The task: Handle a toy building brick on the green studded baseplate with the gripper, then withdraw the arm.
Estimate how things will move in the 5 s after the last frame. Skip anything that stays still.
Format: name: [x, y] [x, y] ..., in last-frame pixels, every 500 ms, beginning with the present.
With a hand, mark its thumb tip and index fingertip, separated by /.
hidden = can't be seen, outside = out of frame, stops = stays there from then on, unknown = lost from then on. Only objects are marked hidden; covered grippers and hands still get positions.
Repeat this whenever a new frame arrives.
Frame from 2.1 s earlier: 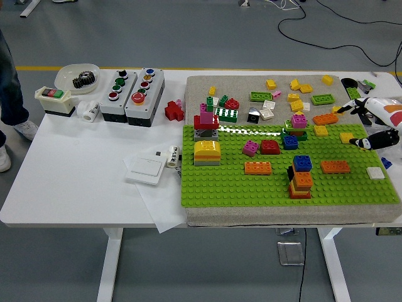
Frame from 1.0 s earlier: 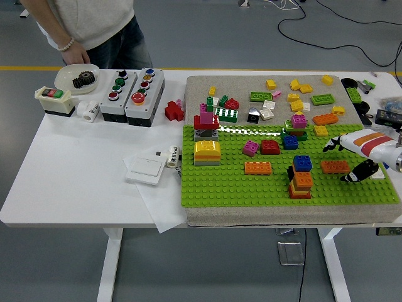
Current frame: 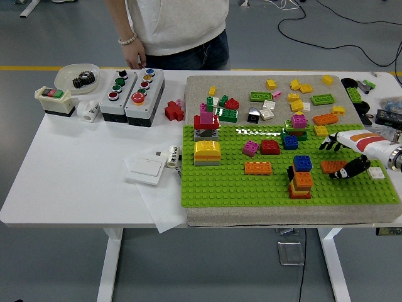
five-fingered robot hand: [329, 176]/[320, 148] [328, 176]/[322, 155] [327, 176]/[323, 159] [326, 174]/[323, 160] [326, 173]/[324, 160] [326, 171]/[327, 160] [326, 168]/[329, 160] [325, 164]/[326, 155] [330, 155]/[329, 141] [339, 154]/[334, 134] [340, 163]/[333, 141]
human hand on the left: [144, 65]/[139, 69] [172, 61]/[168, 68] [169, 61]/[166, 68] [164, 61]/[161, 68] [164, 51]/[161, 56] [165, 36]/[162, 40] outside outside outside outside outside

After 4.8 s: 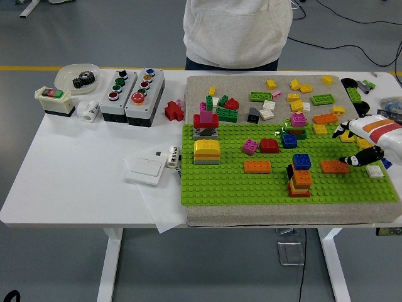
five-fingered robot hand: [339, 159]/[333, 137] [340, 169]/[332, 146] [337, 173]/[329, 150] [334, 174]/[327, 152] [334, 172]/[329, 154] [334, 173]/[330, 156] [333, 173]/[330, 158] [333, 173]/[330, 160] [332, 172]/[331, 160] [332, 171]/[332, 160] [331, 169]/[333, 159]
human hand on the right: outside outside outside outside outside outside outside outside [320, 48]/[323, 55] [316, 99]/[325, 109] [313, 133]/[327, 145]

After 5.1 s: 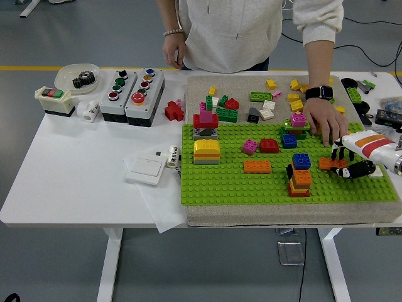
orange 2x4 brick: [333, 164] [330, 158] [328, 145] [317, 144] [305, 139] [300, 145] [301, 152] [303, 155] stops
five-fingered robot hand: [330, 169]/[333, 159] [328, 163]/[331, 154] [325, 151]/[328, 141] [315, 150]/[318, 139] [303, 145]/[305, 133] [298, 152]/[300, 139] [300, 158]/[302, 145] [301, 161]/[303, 149] stops
human hand on the left: [181, 64]/[180, 69] [158, 67]/[147, 70] [153, 72]/[136, 69] stops
human hand on the right: [313, 133]/[327, 145] [313, 133]/[327, 145] [313, 133]/[325, 143] [313, 133]/[325, 142] [316, 118]/[325, 128] [318, 115]/[327, 125] [318, 120]/[324, 128] [316, 122]/[324, 128] [311, 124]/[324, 129] stops

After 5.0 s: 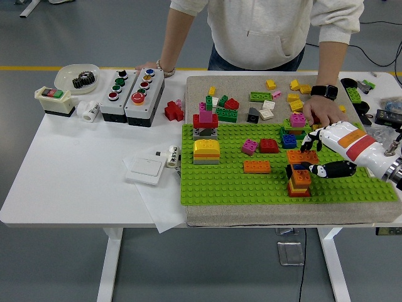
five-fingered robot hand: [301, 164]/[302, 152] [300, 163]/[301, 151] [301, 162]/[301, 150] [301, 163]/[301, 151] [301, 164]/[300, 152] [301, 164]/[300, 152] [303, 170]/[298, 146] [303, 170]/[297, 140] [297, 170]/[290, 134] [293, 170]/[291, 146] [296, 172]/[296, 154]

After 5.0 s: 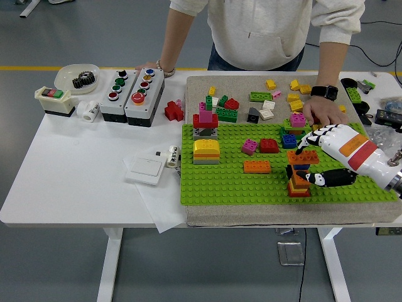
five-fingered robot hand: [296, 172]/[296, 154] [298, 176]/[298, 157] [300, 176]/[300, 158] [301, 177]/[300, 158] [301, 176]/[301, 158] [301, 176]/[301, 159] [300, 177]/[300, 159] [299, 174]/[298, 156] [299, 176]/[299, 158] [300, 175]/[299, 157] [297, 158]/[297, 139]
human hand on the left: [153, 72]/[136, 69] [153, 72]/[136, 69] [153, 72]/[136, 69] [153, 72]/[136, 69] [153, 72]/[136, 69] [153, 72]/[136, 70] [154, 66]/[141, 67] [143, 40]/[140, 47] [60, 29]/[56, 34] outside outside
human hand on the right: [310, 124]/[325, 130] [310, 124]/[324, 131] [310, 124]/[323, 133] [310, 124]/[323, 133] [310, 124]/[324, 133] [314, 120]/[325, 131] [315, 94]/[316, 112] [248, 44]/[248, 49] [85, 11]/[83, 12] outside outside

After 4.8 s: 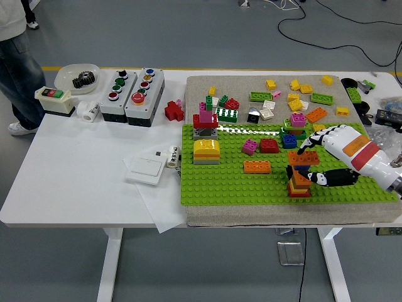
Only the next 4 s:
five-fingered robot hand: [298, 172]/[298, 154] [296, 139]/[296, 118] [333, 98]/[314, 67] [366, 88]/[354, 36] [377, 92]/[378, 31] [382, 89]/[384, 28] [380, 90]/[381, 30] [381, 93]/[384, 34] [383, 96]/[386, 38]

